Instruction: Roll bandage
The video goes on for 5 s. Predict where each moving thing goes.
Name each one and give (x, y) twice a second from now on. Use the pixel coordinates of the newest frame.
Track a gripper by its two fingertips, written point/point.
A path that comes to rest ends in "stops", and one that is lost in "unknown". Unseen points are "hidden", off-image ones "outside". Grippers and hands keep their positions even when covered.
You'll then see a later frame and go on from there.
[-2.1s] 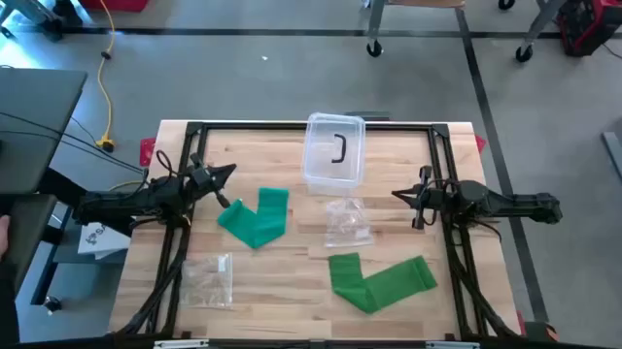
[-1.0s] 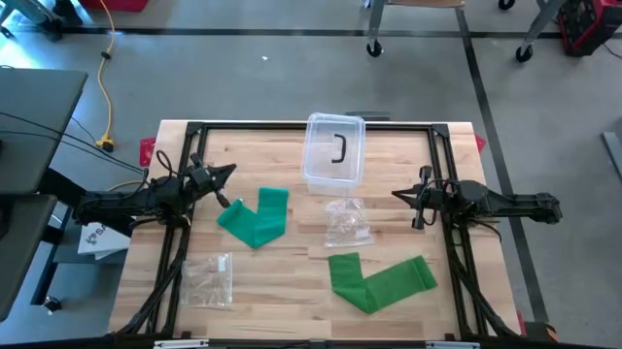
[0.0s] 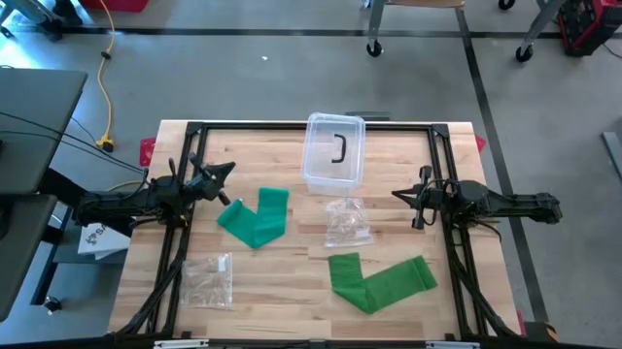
teal bandage: (257, 219) (257, 219) (257, 219) (257, 219) (257, 219) (258, 218) (263, 211) (263, 211) (266, 209) (271, 205) (278, 201)
robot's left gripper: (236, 165)/(236, 165) (229, 171)/(229, 171) (253, 186)/(253, 186) (237, 226)/(237, 226) (216, 234)/(216, 234) (222, 220)/(222, 221) (236, 213)/(237, 213) (222, 208)/(227, 210) (232, 201)/(238, 206) (241, 196)/(244, 200) (254, 191)/(254, 191)

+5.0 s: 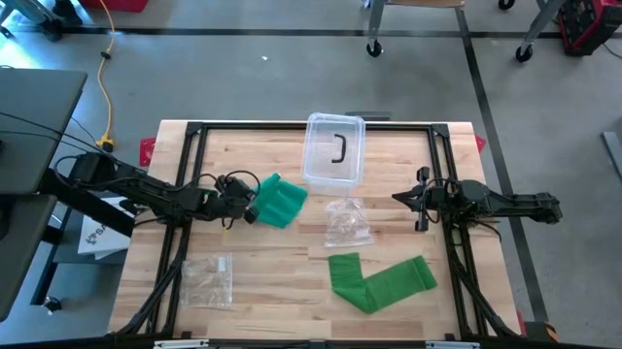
teal bandage: (278, 201) (288, 190) (289, 185) (292, 195) (283, 185) (280, 187) (282, 211) (283, 220) stops
robot's left gripper: (254, 191)/(254, 191) (265, 184)/(265, 184) (264, 180)/(264, 180) (257, 183)/(257, 183) (248, 178)/(248, 178) (248, 179)/(248, 179) (250, 198)/(250, 198) (246, 205)/(246, 205) stops
robot's right gripper: (391, 197)/(391, 197) (393, 197)/(393, 197) (406, 206)/(406, 206) (366, 235)/(366, 235) (322, 251)/(322, 251) (327, 235)/(327, 220) (316, 216)/(316, 201) (309, 226)/(305, 213) (308, 244)/(297, 232) (316, 248)/(306, 236) (309, 230)/(302, 218)

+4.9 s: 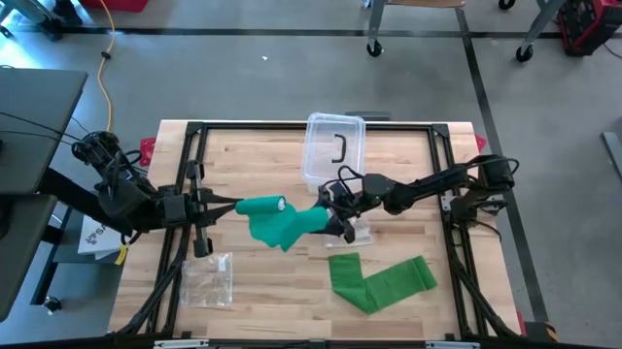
teal bandage: (281, 221) (281, 221) (281, 216) (287, 194) (289, 178) (287, 183) (283, 186) (286, 189) (298, 196) (299, 197) (297, 192)
robot's left gripper: (245, 203)/(245, 203) (245, 203)/(245, 203) (246, 204)/(246, 204) (248, 195)/(248, 195) (242, 172)/(242, 172) (238, 148)/(238, 148) (232, 140)/(232, 140) (236, 149)/(236, 149) (263, 173)/(263, 173) (255, 155)/(255, 155) (255, 150)/(255, 150)
robot's right gripper: (308, 232)/(302, 219) (301, 233)/(293, 221) (288, 217)/(288, 216) (313, 165)/(313, 164) (333, 184)/(333, 184) (318, 250)/(318, 250) (316, 245)/(316, 245) (314, 244)/(314, 244) (308, 233)/(307, 231) (307, 251)/(304, 241) (301, 240)/(299, 223)

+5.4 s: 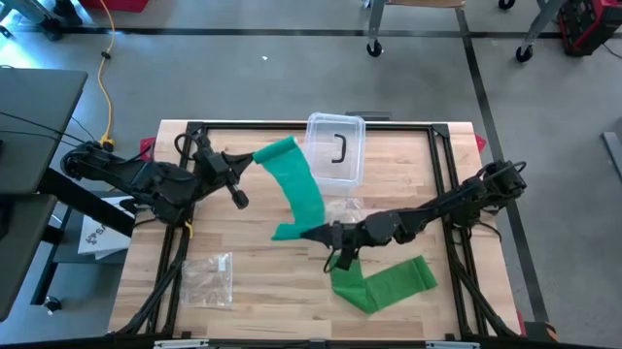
teal bandage: (295, 188) (295, 197) (297, 191) (294, 194) (290, 198) (286, 198) (283, 197) (281, 196) (281, 198) (283, 203) (283, 203)
robot's right gripper: (302, 234)/(300, 236) (304, 246)/(304, 239) (314, 239)/(313, 220) (319, 223)/(317, 202) (329, 260)/(320, 238) (327, 246)/(321, 225) (300, 233)/(297, 221) (299, 230)/(299, 228) (297, 234)/(295, 227) (301, 247)/(300, 244) (301, 243)/(298, 233)

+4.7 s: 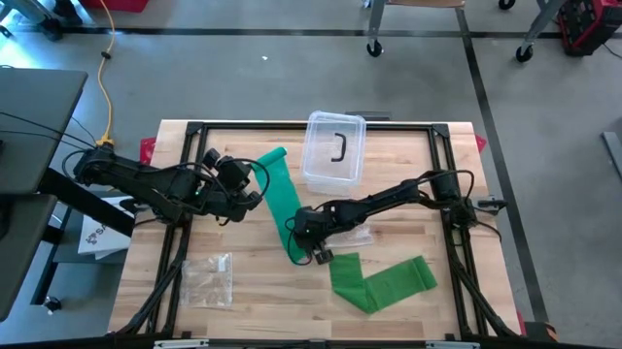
teal bandage: (283, 203) (283, 203) (283, 203) (283, 203) (282, 200) (282, 195) (282, 201) (283, 205) (283, 207) (286, 212) (300, 209)
robot's left gripper: (252, 164)/(252, 164) (252, 164)/(252, 164) (252, 165)/(252, 165) (252, 165)/(252, 165) (252, 165)/(252, 165) (234, 156)/(234, 156) (217, 155)/(217, 155) (224, 166)/(224, 166) (243, 168)/(243, 168) (250, 176)/(250, 176) (279, 202)/(279, 202)
robot's right gripper: (303, 244)/(301, 241) (301, 248)/(296, 238) (306, 243)/(305, 241) (308, 243)/(305, 237) (310, 239)/(310, 239) (318, 241)/(318, 241) (335, 251)/(335, 251) (347, 261)/(347, 261) (320, 253)/(320, 253) (315, 246)/(315, 246) (320, 202)/(320, 202)

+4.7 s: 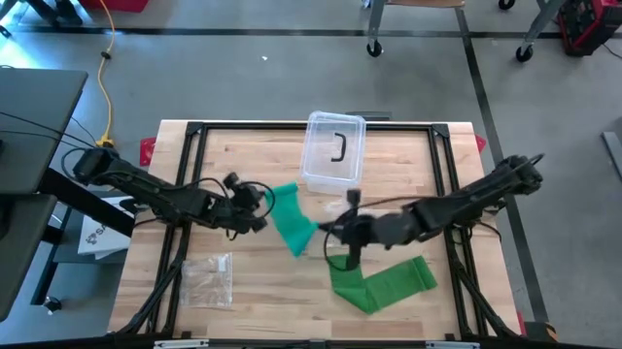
teal bandage: (292, 218) (306, 204) (317, 208) (301, 251) (282, 256) (274, 279) (279, 301) stops
robot's left gripper: (266, 193)/(266, 193) (286, 212)/(286, 212) (295, 272)/(295, 272) (271, 301)/(271, 301) (246, 259)/(246, 259) (247, 278)/(247, 278) (250, 258)/(250, 258) (253, 277)/(253, 277) (266, 323)/(265, 326) (273, 317)/(266, 334) (268, 314)/(262, 329)
robot's right gripper: (318, 225)/(318, 225) (325, 177)/(325, 177) (330, 139)/(330, 139) (315, 187)/(315, 187) (304, 234)/(304, 234) (301, 233)/(300, 223) (318, 223)/(316, 211) (340, 247)/(335, 235) (350, 257)/(349, 244) stops

